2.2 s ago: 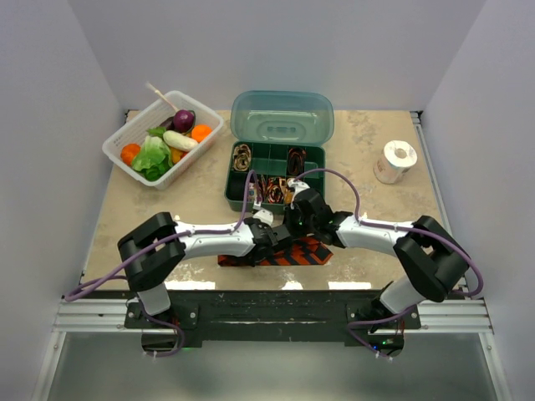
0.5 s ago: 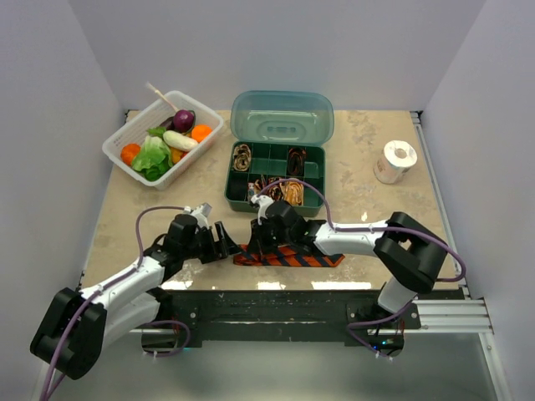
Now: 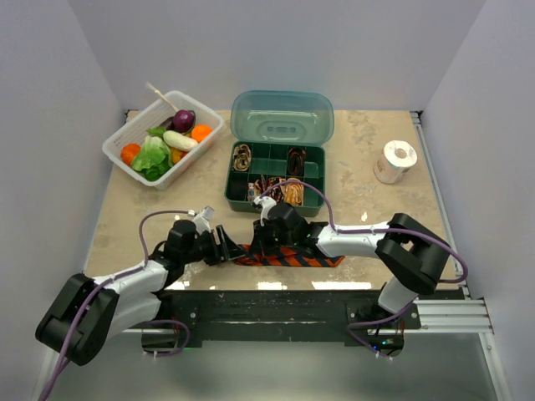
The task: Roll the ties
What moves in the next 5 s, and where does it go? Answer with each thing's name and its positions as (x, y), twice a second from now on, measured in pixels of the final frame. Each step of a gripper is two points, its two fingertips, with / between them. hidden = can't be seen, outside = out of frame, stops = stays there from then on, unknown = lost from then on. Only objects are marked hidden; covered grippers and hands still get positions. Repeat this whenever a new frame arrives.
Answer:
orange and navy striped tie: (289, 256) (289, 256) (288, 253) (286, 250) (283, 246) stops
robot's right gripper: (250, 250)/(250, 250) (252, 249)/(252, 249) (267, 235)/(271, 233) (303, 232)/(320, 230) (312, 235)/(328, 235) (305, 229)/(320, 229) (311, 227)/(311, 227) (318, 225)/(318, 225) (325, 234)/(325, 234) (323, 240)/(333, 241) (304, 236)/(316, 236)

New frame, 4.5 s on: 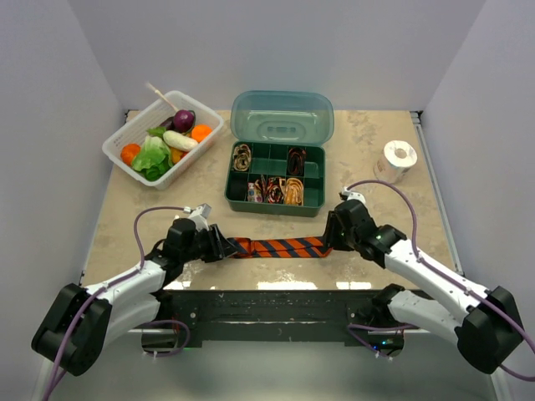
orange and navy striped tie: (280, 247) (280, 247) (277, 246) (271, 244) (264, 244) (256, 246) (246, 248) (246, 249) (252, 245) stops
robot's left gripper: (231, 250)/(237, 249) (231, 250)/(237, 249) (227, 247)/(234, 246) (223, 243)/(231, 242) (219, 244)/(227, 245) (210, 244)/(218, 245) (200, 248)/(209, 251) (215, 252)/(225, 257) (229, 246)/(244, 251) (233, 231)/(241, 232) (235, 251)/(235, 251)
robot's right gripper: (322, 240)/(333, 241) (303, 236)/(316, 236) (252, 240)/(254, 240) (241, 242)/(241, 242) (242, 239)/(243, 239) (258, 228)/(258, 228) (282, 216)/(283, 216) (286, 216)/(288, 216) (286, 219)/(288, 219) (276, 230)/(277, 230) (271, 237)/(272, 237)

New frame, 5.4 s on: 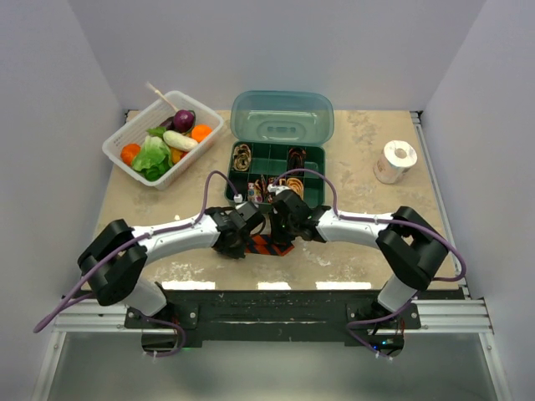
robot's left gripper: (235, 256)/(235, 256) (234, 253)/(234, 253) (230, 257)/(230, 257) (230, 258)/(230, 258) (232, 249)/(232, 249) (234, 249)/(234, 249) (216, 220)/(236, 221) (198, 227)/(215, 221) (207, 235)/(222, 230) (213, 238)/(226, 234) (217, 238)/(225, 236)
robot's right gripper: (271, 239)/(272, 238) (270, 240)/(271, 240) (269, 240)/(270, 240) (269, 240)/(270, 239) (269, 240)/(270, 240) (269, 240)/(270, 240) (250, 232)/(251, 232) (232, 233)/(233, 232) stops

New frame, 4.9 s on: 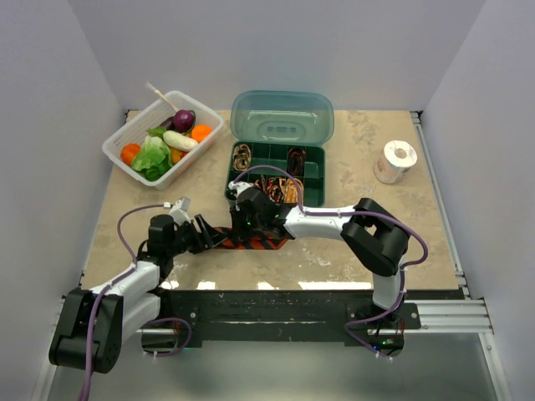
orange and navy striped tie: (248, 239) (247, 235) (244, 232) (239, 233) (229, 235) (219, 237) stops
robot's left gripper: (216, 239)/(226, 235) (219, 234)/(225, 232) (215, 224)/(223, 222) (209, 226)/(218, 225) (201, 228)/(211, 229) (199, 228)/(208, 231) (209, 232)/(219, 237) (226, 224)/(244, 228) (193, 218)/(216, 214) (193, 232)/(209, 222) (195, 231)/(210, 222)
robot's right gripper: (232, 236)/(233, 235) (233, 235)/(234, 234) (240, 229)/(241, 229) (250, 228)/(251, 228) (258, 228)/(259, 227) (272, 225)/(273, 225) (276, 226)/(277, 225) (276, 225)/(277, 225) (244, 222)/(245, 222) (218, 229)/(219, 228) (218, 231)/(219, 231)

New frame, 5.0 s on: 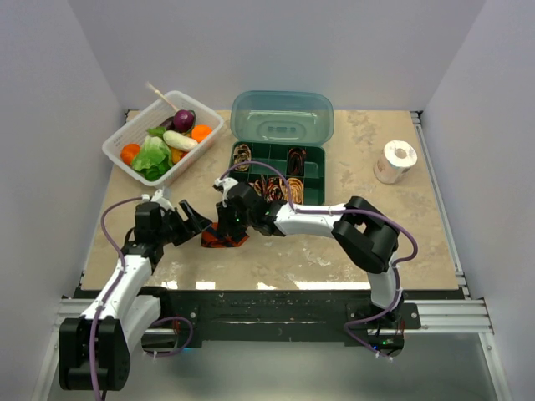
orange and navy striped tie: (223, 236) (226, 235) (227, 234) (229, 231) (236, 216) (244, 212) (250, 218) (253, 223) stops
robot's left gripper: (195, 231)/(210, 222) (202, 238)/(216, 230) (214, 237)/(224, 232) (220, 235)/(226, 232) (225, 210)/(231, 209) (239, 213)/(244, 216) (244, 217)/(247, 222) stops
robot's right gripper: (218, 231)/(219, 231) (224, 230)/(225, 229) (228, 230)/(229, 229) (236, 229)/(238, 229) (246, 200)/(265, 190) (246, 206)/(258, 187) (250, 221)/(252, 201) (254, 233)/(252, 216) (254, 232)/(252, 222) (249, 233)/(249, 227) (248, 232)/(248, 227)

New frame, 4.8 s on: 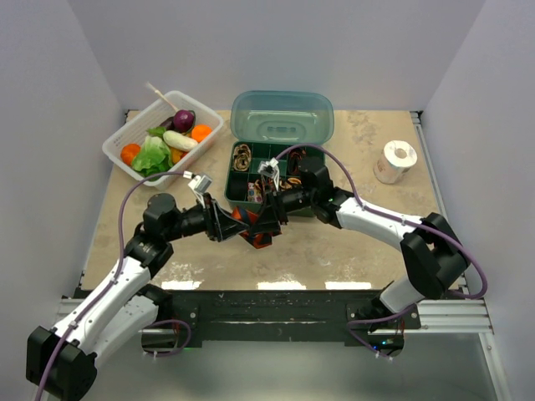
orange and navy striped tie: (255, 226) (253, 224) (243, 209) (254, 170) (282, 154) (283, 153) (276, 159) (278, 164) (275, 165) stops
robot's left gripper: (244, 221)/(248, 226) (234, 213)/(247, 219) (208, 187)/(228, 188) (197, 160)/(221, 161) (209, 167)/(232, 168) (213, 178)/(235, 180) (212, 180)/(234, 183) (212, 182)/(234, 184) stops
robot's right gripper: (248, 232)/(248, 228) (246, 230)/(247, 225) (237, 213)/(241, 209) (244, 155)/(252, 154) (276, 145)/(286, 146) (280, 151)/(289, 152) (270, 154)/(280, 156) (277, 158)/(286, 160) (272, 164)/(281, 166) (271, 164)/(281, 166) (260, 160)/(285, 163)

